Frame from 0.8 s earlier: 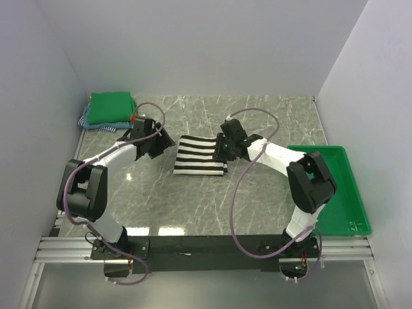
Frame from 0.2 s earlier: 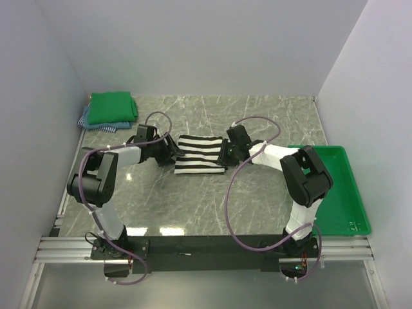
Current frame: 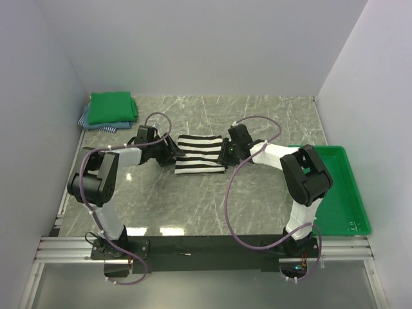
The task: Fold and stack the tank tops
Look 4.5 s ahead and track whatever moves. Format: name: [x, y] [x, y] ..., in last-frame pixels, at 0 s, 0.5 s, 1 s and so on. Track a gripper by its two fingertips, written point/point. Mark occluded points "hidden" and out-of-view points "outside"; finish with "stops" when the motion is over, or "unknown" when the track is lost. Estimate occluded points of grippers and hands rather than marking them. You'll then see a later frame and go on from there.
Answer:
black-and-white striped tank top: [200, 154] [200, 153] [193, 144] [172, 125] [151, 107] [134, 100] [122, 100] [118, 102] stops
robot's left gripper: [176, 162]/[184, 155] [181, 159]/[187, 155] [176, 144]/[176, 144] [142, 115]/[142, 115] [134, 99]/[134, 99] [119, 86]/[119, 86] [94, 100]/[101, 97] [92, 98]/[106, 86] [158, 137]/[175, 130] [164, 160]/[182, 157]
robot's right gripper: [218, 162]/[222, 163] [218, 161]/[222, 162] [218, 158]/[227, 160] [222, 151]/[231, 153] [221, 157]/[230, 159] [219, 157]/[228, 159] [216, 162]/[225, 164] [218, 162]/[227, 164] [229, 160]/[240, 162] [248, 159]/[263, 163]

